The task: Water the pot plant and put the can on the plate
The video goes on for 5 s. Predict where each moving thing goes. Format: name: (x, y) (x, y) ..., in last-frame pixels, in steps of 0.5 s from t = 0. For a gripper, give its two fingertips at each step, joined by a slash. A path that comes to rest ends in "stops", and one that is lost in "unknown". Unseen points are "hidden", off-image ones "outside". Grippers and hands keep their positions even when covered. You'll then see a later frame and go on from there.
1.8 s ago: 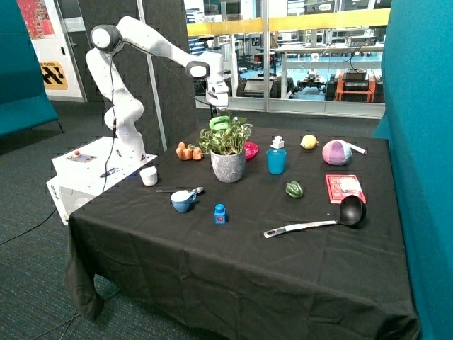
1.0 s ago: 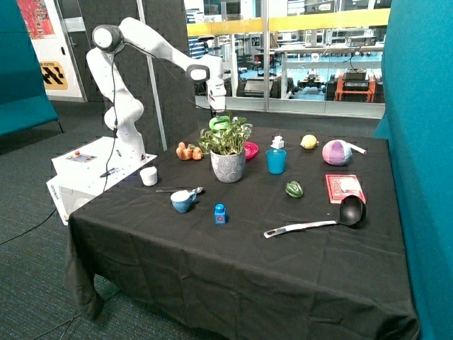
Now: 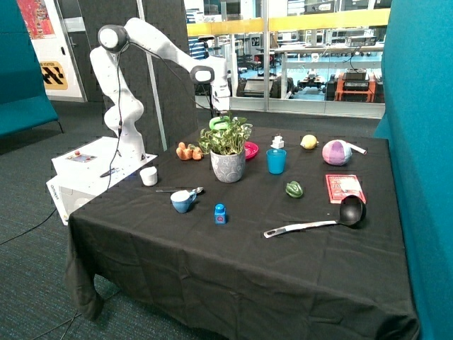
green watering can: (222, 129) (222, 129) (222, 129) (222, 129) (223, 128) (223, 121) (221, 118) (216, 117) (212, 117) (205, 119) (199, 124)
gripper: (222, 119)/(220, 117) (223, 120)/(221, 118) (223, 120)/(222, 119) (223, 121)/(222, 120) (224, 120)/(223, 119) (224, 113)/(224, 112) (221, 108)/(221, 107) (214, 107)/(215, 106) (209, 108)/(211, 107) (202, 110)/(204, 109) (196, 113)/(199, 112)

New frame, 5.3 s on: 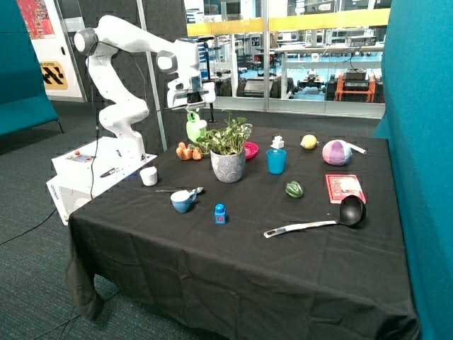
green watering can: (196, 127) (196, 127) (196, 123) (196, 121) (198, 122) (201, 124) (204, 126) (205, 127) (206, 128) (207, 125) (209, 123)
gripper: (193, 117)/(196, 117) (191, 119)/(194, 118) (193, 112)/(196, 111) (191, 108)/(195, 108) (194, 111)/(197, 110) (198, 115)/(201, 114) (201, 116)/(204, 116) (204, 117)/(207, 116) (203, 117)/(206, 116) (203, 115)/(206, 114) (206, 112)/(209, 111)

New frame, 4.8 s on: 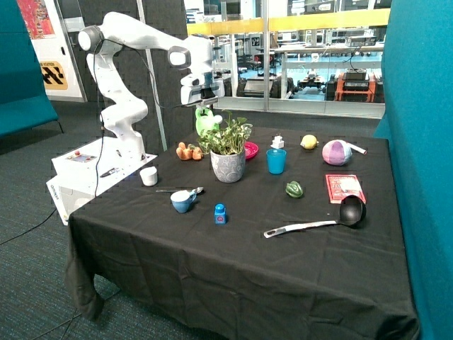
green watering can: (207, 123) (212, 122) (218, 121) (223, 121) (231, 126) (235, 131) (236, 136) (237, 137) stops
gripper: (205, 113)/(207, 112) (212, 108)/(214, 107) (216, 107)/(217, 106) (222, 112)/(223, 111) (231, 117)/(231, 116) (235, 122)/(235, 121) (235, 128)/(235, 127) (236, 130)/(236, 129) (236, 131)/(236, 129) (236, 130)/(236, 129) (234, 128)/(235, 126)

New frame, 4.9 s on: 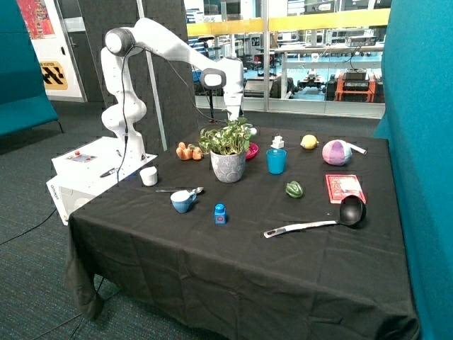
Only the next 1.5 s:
gripper: (235, 129)/(235, 127) (232, 124)/(232, 121) (219, 117)/(220, 113) (208, 115)/(209, 111)

